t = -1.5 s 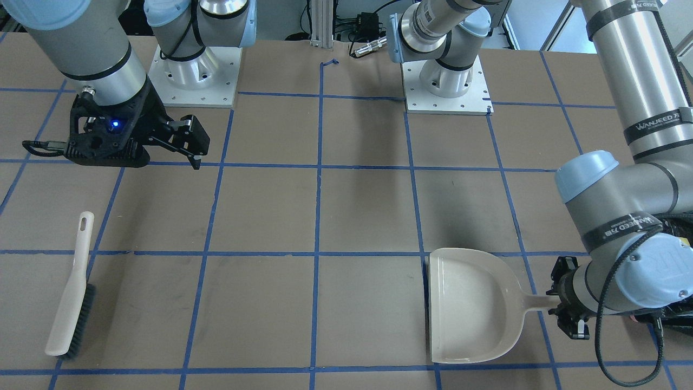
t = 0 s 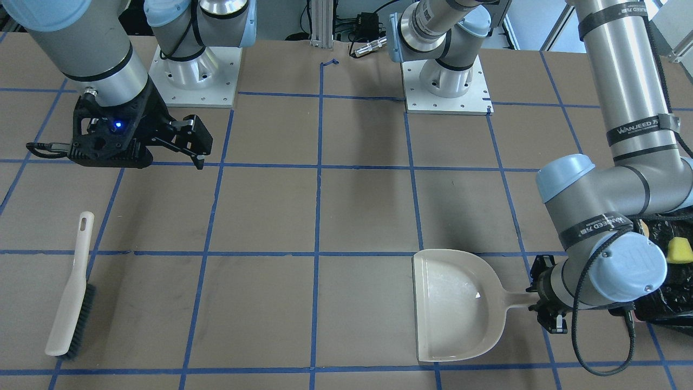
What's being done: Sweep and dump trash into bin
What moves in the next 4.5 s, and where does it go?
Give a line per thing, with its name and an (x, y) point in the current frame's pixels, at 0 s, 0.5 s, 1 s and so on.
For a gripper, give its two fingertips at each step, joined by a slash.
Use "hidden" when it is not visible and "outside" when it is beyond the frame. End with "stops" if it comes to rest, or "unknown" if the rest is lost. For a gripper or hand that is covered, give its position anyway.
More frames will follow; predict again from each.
robot's left gripper: (530, 292)/(533, 307) (529, 289)/(532, 307) (536, 287)/(541, 317) (563, 278)/(577, 325) (574, 272)/(586, 322) (587, 254)/(586, 302) (580, 225)/(553, 261) (538, 187)/(492, 205) (492, 151)/(441, 152) (480, 110)/(431, 105)

